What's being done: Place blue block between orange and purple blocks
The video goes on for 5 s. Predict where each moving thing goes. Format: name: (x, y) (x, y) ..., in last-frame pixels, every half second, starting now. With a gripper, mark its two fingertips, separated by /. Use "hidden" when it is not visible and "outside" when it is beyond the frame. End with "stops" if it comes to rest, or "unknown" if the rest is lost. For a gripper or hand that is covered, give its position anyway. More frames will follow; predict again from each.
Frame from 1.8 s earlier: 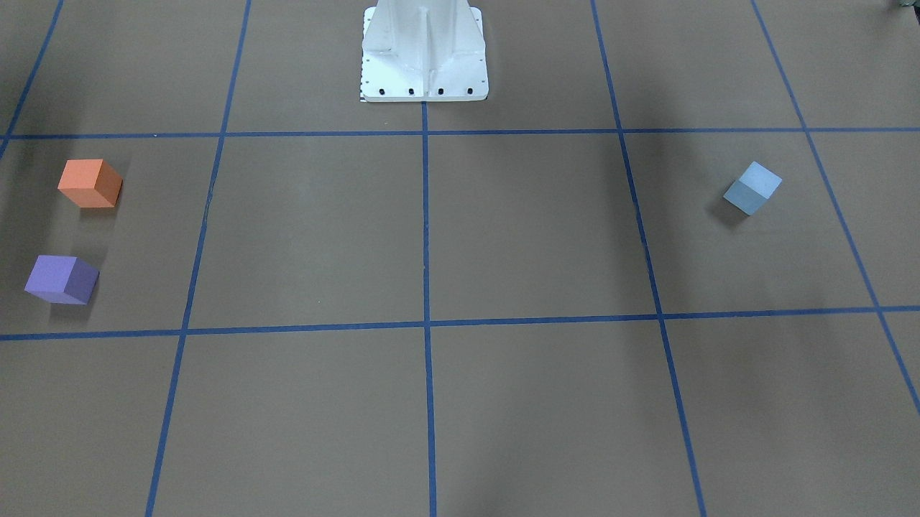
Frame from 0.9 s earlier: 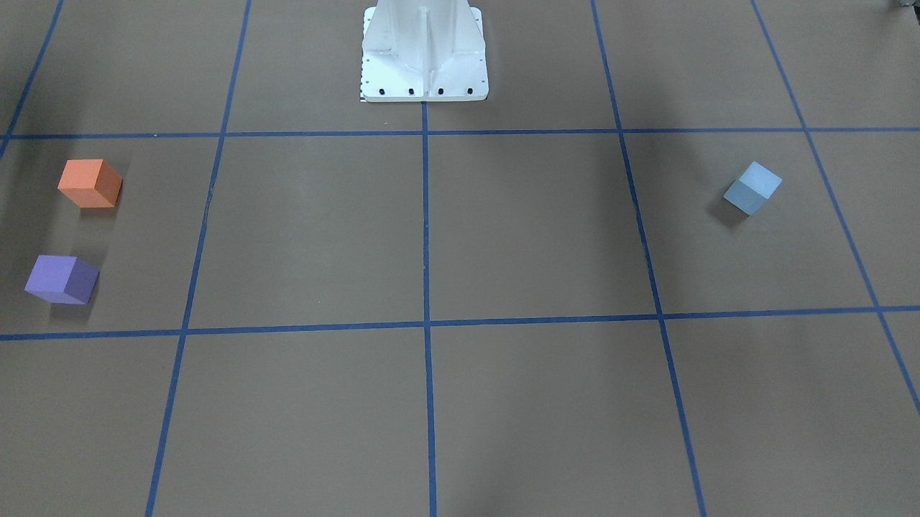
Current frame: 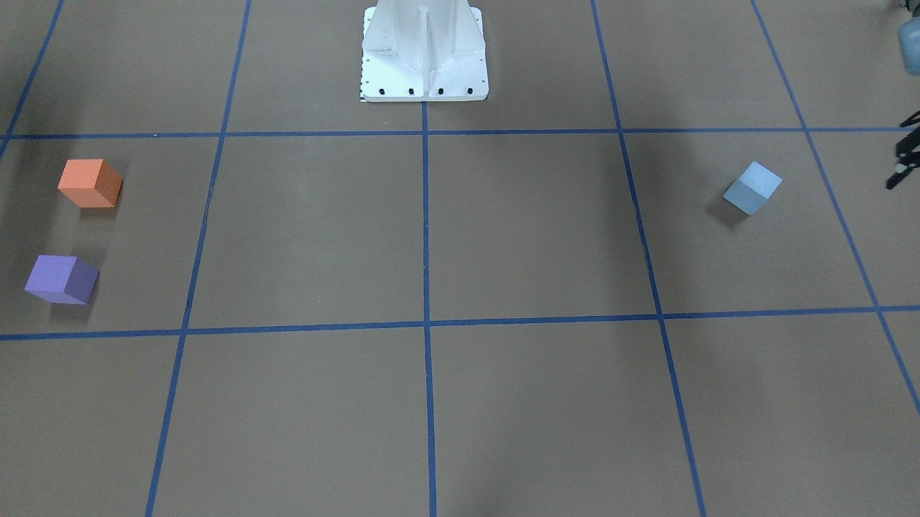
light blue block: (752, 188) (752, 188) (752, 188) (752, 188) (740, 193) (714, 204) (662, 213) (564, 219) (466, 224) (420, 227) (420, 227)
robot's left gripper: outside/(894, 188) (829, 210)/(786, 178) (795, 198)/(754, 169) (781, 196)/(741, 169) (771, 196)/(739, 176) (745, 203)/(719, 186) (675, 222)/(647, 206) (527, 207)/(497, 198) (444, 219)/(413, 217) (441, 220)/(391, 218) (467, 210)/(414, 198)

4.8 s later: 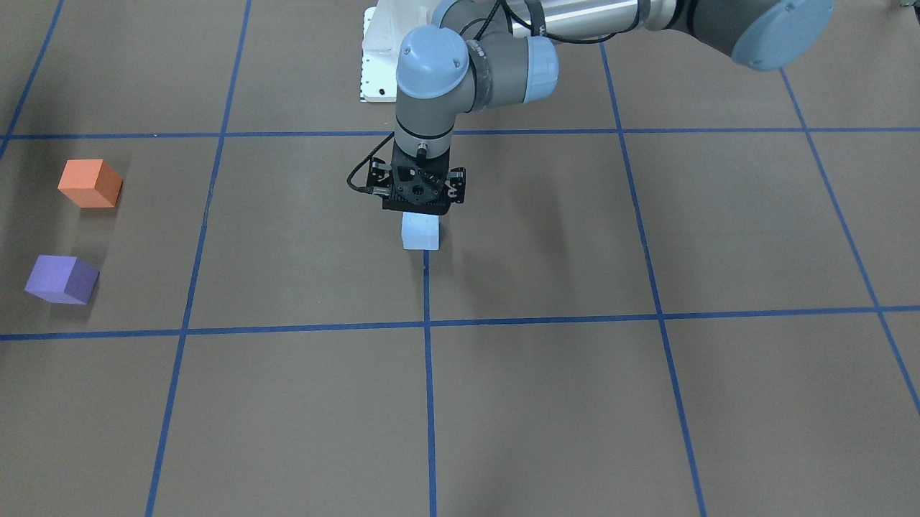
light blue block: (420, 227) (420, 227) (420, 227) (420, 227) (420, 227) (420, 227) (418, 229) (414, 236) (363, 248) (187, 245) (100, 233)
robot's left gripper: (441, 215)/(389, 208) (532, 218)/(478, 201) (710, 267)/(644, 241) (877, 264)/(805, 245) outside outside outside outside outside stops
robot's right gripper: outside outside (226, 217)/(165, 223) (362, 207)/(305, 209) (421, 207)/(367, 207) (442, 214)/(391, 213) (440, 226)/(391, 225) (436, 236)/(404, 236) (390, 254)/(354, 254) (215, 248)/(175, 249) (84, 226)/(45, 228)

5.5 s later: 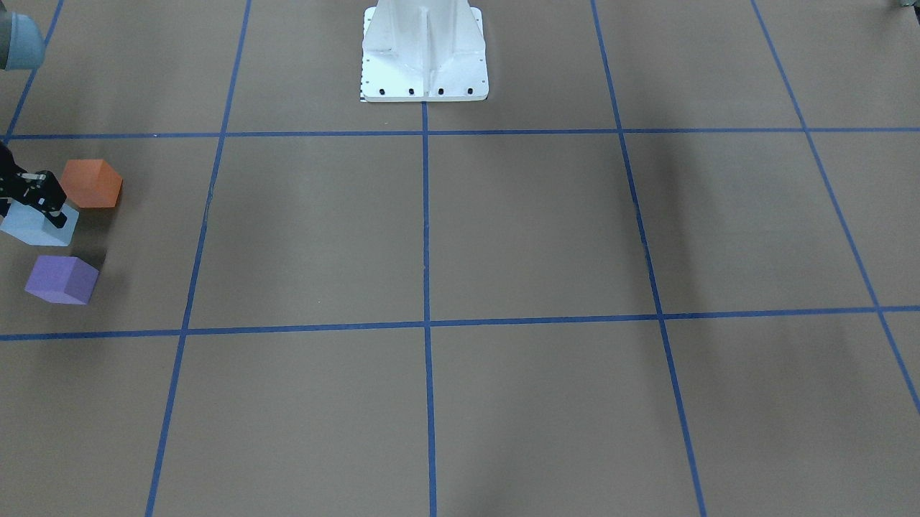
light blue block: (39, 221) (56, 222) (73, 223) (78, 224) stops
robot's right gripper: (60, 225)/(24, 226) (81, 227)/(47, 226) (94, 228)/(60, 228) (97, 233)/(63, 234) (107, 230)/(59, 232) (61, 225)/(4, 230) outside outside stops

